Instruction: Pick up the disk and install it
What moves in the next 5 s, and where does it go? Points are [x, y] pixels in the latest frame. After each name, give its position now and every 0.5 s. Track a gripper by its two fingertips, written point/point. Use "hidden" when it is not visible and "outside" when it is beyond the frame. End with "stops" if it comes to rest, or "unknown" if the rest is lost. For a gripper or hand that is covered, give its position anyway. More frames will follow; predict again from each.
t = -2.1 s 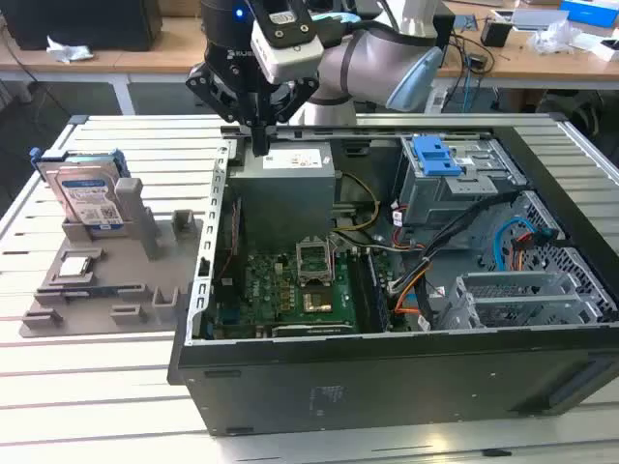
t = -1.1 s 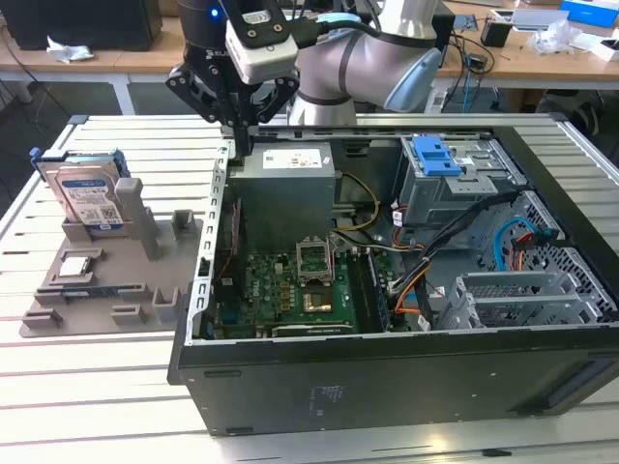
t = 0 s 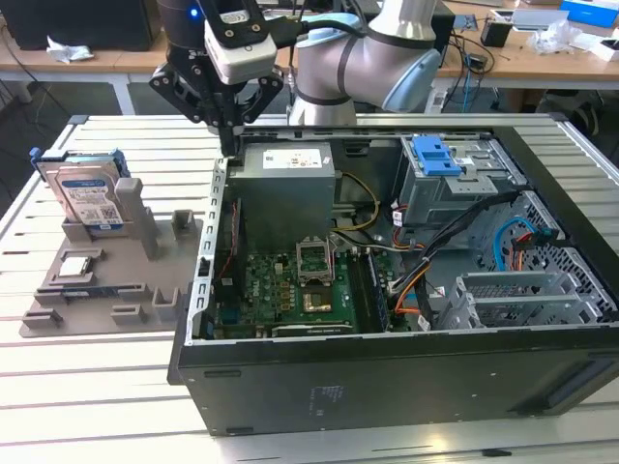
black robot gripper: [226, 156]/[233, 155] [223, 156]/[230, 155] [220, 156]/[226, 155] [215, 156]/[222, 155] [211, 156]/[217, 155] [206, 157]/[213, 155] [203, 157]/[210, 155] [199, 157]/[206, 155] [194, 157]/[201, 155] [188, 157]/[195, 156] [178, 158]/[184, 156]

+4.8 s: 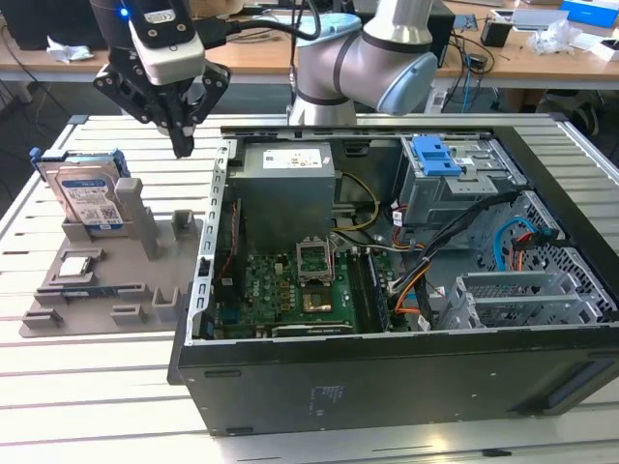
black robot gripper: [180, 158]/[187, 156] [174, 158]/[181, 156] [168, 158]/[175, 156] [161, 158]/[167, 156] [153, 158]/[160, 156] [145, 158]/[152, 156] [136, 158]/[143, 156] [127, 158]/[133, 156] [115, 159]/[121, 156] [101, 159]/[108, 156] [91, 160]/[98, 157]

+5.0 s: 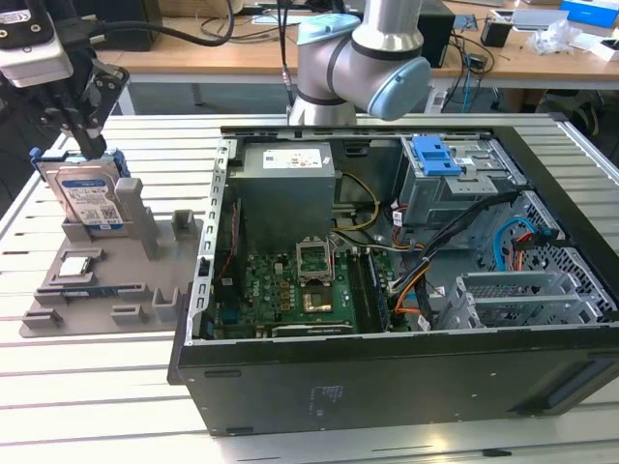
black robot gripper: [91, 160]/[98, 157] [79, 160]/[86, 157] [69, 160]/[76, 157] [57, 160]/[63, 158] [46, 159]/[53, 156] [38, 156]/[44, 153] stops

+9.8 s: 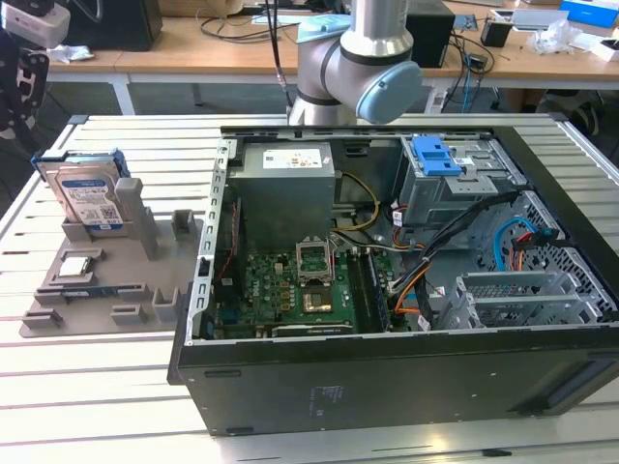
black robot gripper: [33, 156]/[37, 151] [33, 156]/[37, 151] [33, 155]/[37, 151] [33, 155]/[36, 150] [33, 155]/[36, 150] [32, 155]/[36, 149] [31, 156]/[37, 146] [24, 159]/[39, 139] stops

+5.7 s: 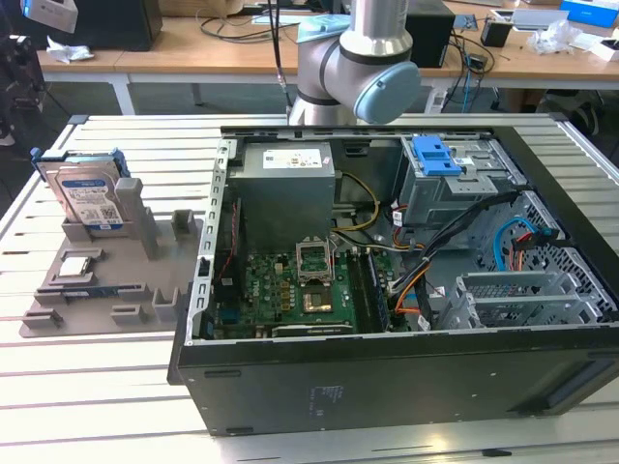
black robot gripper: [25, 161]/[44, 137] [27, 162]/[45, 138] [28, 163]/[46, 139] [30, 163]/[47, 139] [35, 164]/[52, 140] [39, 165]/[56, 141] [44, 166]/[61, 142] [48, 167]/[65, 143] [53, 172]/[69, 147] [57, 179]/[72, 155] [60, 185]/[74, 160]

